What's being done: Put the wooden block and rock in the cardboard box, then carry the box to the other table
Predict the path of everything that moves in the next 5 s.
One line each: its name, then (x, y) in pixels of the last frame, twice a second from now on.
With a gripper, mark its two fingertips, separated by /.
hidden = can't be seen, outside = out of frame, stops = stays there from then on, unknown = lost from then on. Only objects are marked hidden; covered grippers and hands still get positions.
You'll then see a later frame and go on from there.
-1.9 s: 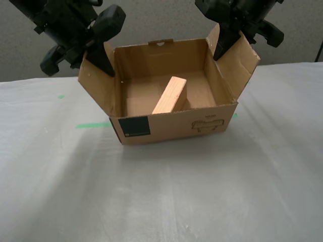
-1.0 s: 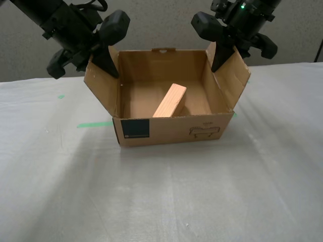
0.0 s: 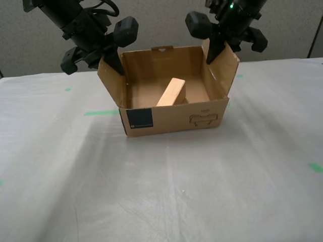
wooden block: (172, 96) (169, 94) (166, 92) (166, 92) (171, 94) stops
left gripper: (121, 76)/(124, 75) (117, 72)/(126, 69) (114, 69)/(129, 64) (110, 66)/(129, 60) (105, 64)/(126, 56) (100, 66)/(122, 61) (101, 68)/(115, 66) (110, 68)/(114, 68) (107, 70)/(111, 70) (106, 73)/(115, 72) (99, 72)/(121, 68)
right gripper: (207, 64)/(210, 65) (201, 62)/(212, 62) (194, 59)/(214, 60) (189, 57)/(216, 58) (187, 56)/(220, 57) (188, 58)/(223, 59) (188, 58)/(223, 59) (188, 58)/(222, 59) (188, 57)/(222, 57) stops

